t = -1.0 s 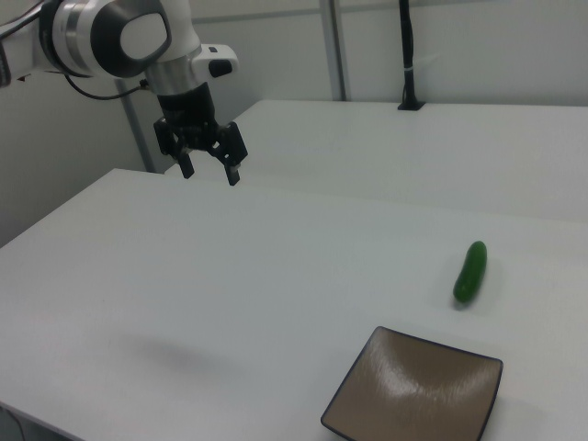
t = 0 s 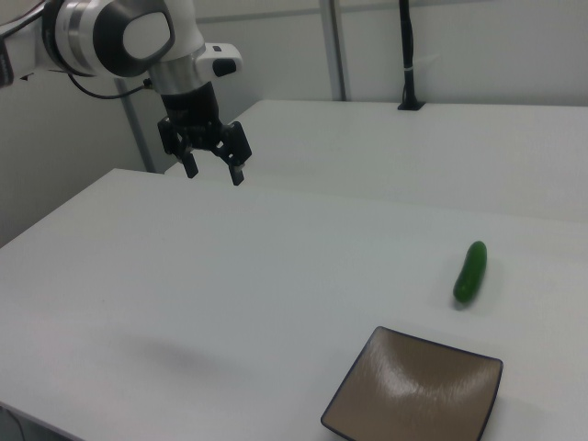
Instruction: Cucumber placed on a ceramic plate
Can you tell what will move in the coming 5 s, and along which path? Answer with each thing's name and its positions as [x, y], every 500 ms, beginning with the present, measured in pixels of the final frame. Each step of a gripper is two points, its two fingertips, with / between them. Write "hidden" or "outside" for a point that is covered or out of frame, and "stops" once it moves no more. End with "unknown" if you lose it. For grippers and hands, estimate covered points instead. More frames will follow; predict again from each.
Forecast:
gripper: [238, 183]/[196, 176] [238, 183]/[196, 177] [239, 187]/[195, 182] [241, 192]/[195, 190] [267, 197]/[222, 194] [370, 190]/[326, 187] [440, 203]/[396, 199] [475, 235]/[432, 229] [482, 260]/[441, 253] [486, 275]/[445, 267] [479, 279]/[455, 274]

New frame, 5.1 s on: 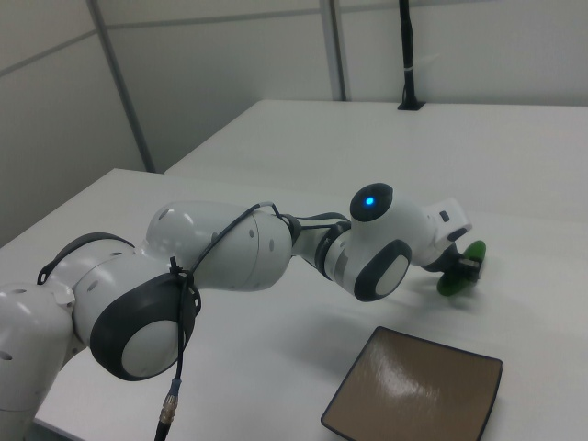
green cucumber: [462, 269] [459, 240] [455, 211] [401, 214] [376, 268] [378, 323] [392, 373] [397, 390] [400, 396] [402, 402] [402, 402]
gripper: [476, 278]/[458, 274] [485, 253]/[467, 250] [470, 221]/[451, 218] [417, 224]/[397, 220] [382, 285]/[360, 279] [389, 351]/[367, 342] [406, 389]/[383, 378] [422, 389]/[370, 367] [387, 305]/[338, 288] [299, 217]/[255, 204] [226, 185]/[186, 176]

